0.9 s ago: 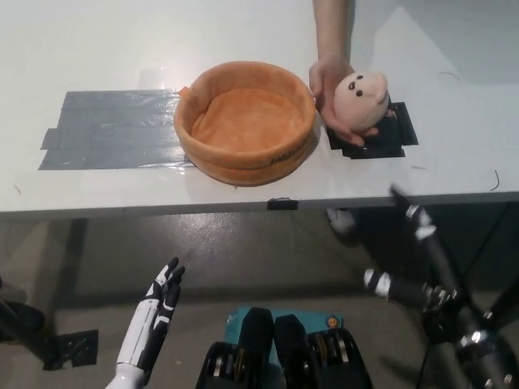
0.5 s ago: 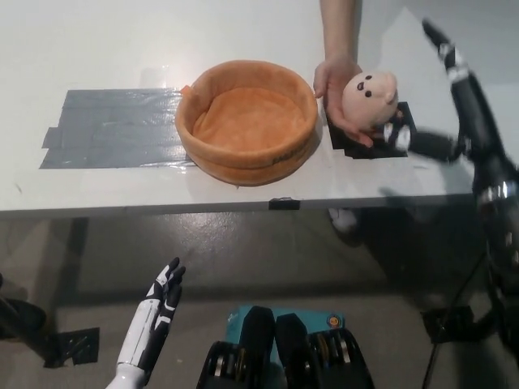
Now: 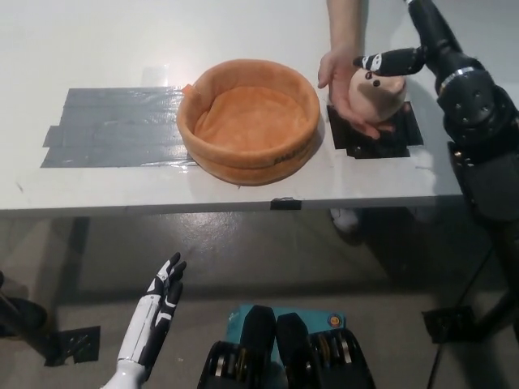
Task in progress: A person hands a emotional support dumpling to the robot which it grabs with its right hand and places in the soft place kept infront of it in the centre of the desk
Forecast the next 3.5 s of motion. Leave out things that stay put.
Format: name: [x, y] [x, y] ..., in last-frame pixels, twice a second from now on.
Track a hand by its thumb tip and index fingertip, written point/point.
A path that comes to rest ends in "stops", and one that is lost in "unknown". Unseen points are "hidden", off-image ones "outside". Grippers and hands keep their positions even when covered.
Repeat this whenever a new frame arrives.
pink plush dumpling: [377, 94] [372, 90] [371, 102] [361, 18] [289, 50] [248, 78] [269, 110] [276, 118]
left robot hand: [180, 282]/[185, 262] [182, 282]/[185, 261] [180, 281]/[185, 261] [180, 280]/[185, 260] [182, 279]/[186, 258] [185, 276]/[188, 253] [190, 274]/[188, 251] [185, 274]/[188, 253]
right robot hand: [354, 62]/[394, 0] [344, 112]/[371, 42] [358, 122]/[383, 78] [344, 42]/[379, 0] [276, 76]/[298, 26] [235, 106]/[250, 40] [213, 73]/[247, 8] [246, 68]/[307, 0]
human hand: [320, 86]/[377, 137] [318, 81]/[350, 133] [313, 86]/[336, 143] [315, 10]/[326, 59] outside outside outside outside

